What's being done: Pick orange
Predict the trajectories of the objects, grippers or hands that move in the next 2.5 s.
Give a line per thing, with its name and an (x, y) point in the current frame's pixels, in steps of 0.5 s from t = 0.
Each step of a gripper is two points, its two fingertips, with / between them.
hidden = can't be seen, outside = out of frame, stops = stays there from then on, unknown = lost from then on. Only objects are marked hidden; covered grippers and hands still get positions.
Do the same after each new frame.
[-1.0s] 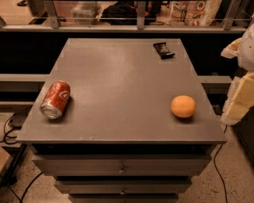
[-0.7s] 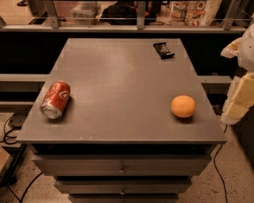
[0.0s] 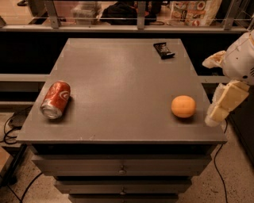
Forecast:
orange: (183, 107) (183, 107) (183, 107) (183, 106) (187, 96) (193, 69)
robot gripper: (203, 64)/(210, 123) (192, 75)/(196, 126) (184, 83)/(185, 127) (177, 92)/(177, 122) (177, 87)/(176, 106) (183, 60)/(183, 80)

